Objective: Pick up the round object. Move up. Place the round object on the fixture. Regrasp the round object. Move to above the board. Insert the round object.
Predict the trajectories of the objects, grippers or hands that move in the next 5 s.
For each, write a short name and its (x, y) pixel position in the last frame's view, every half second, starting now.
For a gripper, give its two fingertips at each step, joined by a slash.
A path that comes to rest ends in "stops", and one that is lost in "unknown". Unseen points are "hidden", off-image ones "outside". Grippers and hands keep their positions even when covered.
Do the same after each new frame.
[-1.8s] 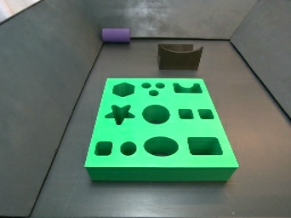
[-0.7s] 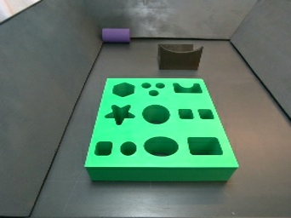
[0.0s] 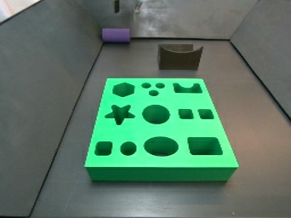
gripper: (135, 21)/(119, 14) (130, 31)/(118, 22) (133, 33)/(121, 24) (133, 40)/(125, 30) (128, 45)/(125, 33) (124, 47)/(127, 36) (122, 48)/(128, 37) (122, 50)/(127, 39) (123, 47)/(125, 42) (122, 45)/(124, 40) (124, 42)/(125, 37)

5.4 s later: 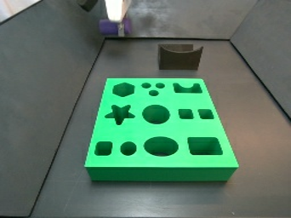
purple cylinder: (115, 27) hidden hidden hidden hidden hidden hidden hidden (177, 0) (179, 6) (181, 16)
gripper: (123, 34)/(125, 30) (123, 23)/(125, 19) (122, 11)/(124, 8) outside outside outside outside (178, 1)/(165, 2) (185, 2)/(172, 3) (189, 4)/(176, 3) (185, 27)/(173, 26)

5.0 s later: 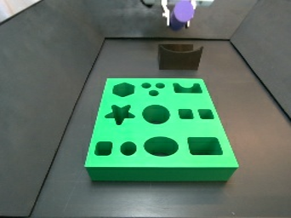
purple cylinder: (181, 16) (180, 26) (179, 37) (178, 43) stops
gripper: (185, 27)/(173, 26) (184, 47)/(173, 47) (184, 55)/(173, 54) (194, 46)/(168, 46) (198, 28)/(170, 28) (203, 15)/(173, 13) (209, 3)/outside (207, 2)/outside (206, 0)/outside outside outside

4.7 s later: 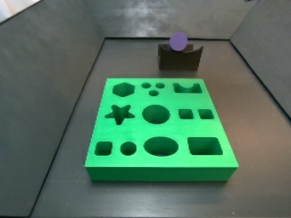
purple cylinder: (178, 43) (178, 43) (178, 43) (178, 43) (178, 43) (178, 43) (184, 32) (190, 16) hidden (174, 0) hidden
gripper: outside outside (197, 13)/(167, 12) (193, 34)/(166, 35) (192, 48)/(166, 49) (192, 48)/(166, 49) (191, 39)/(179, 39) (199, 15)/(185, 15) outside outside outside

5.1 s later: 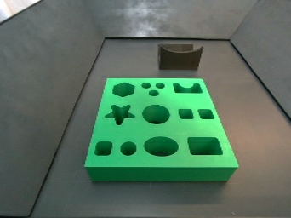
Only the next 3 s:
purple cylinder: hidden (144, 0) (149, 2) (170, 18) (178, 44) (173, 70) (169, 91)
gripper: outside outside outside (190, 3)/(161, 1) (195, 51)/(169, 50) (188, 72)/(164, 71) (177, 89)/(155, 88)

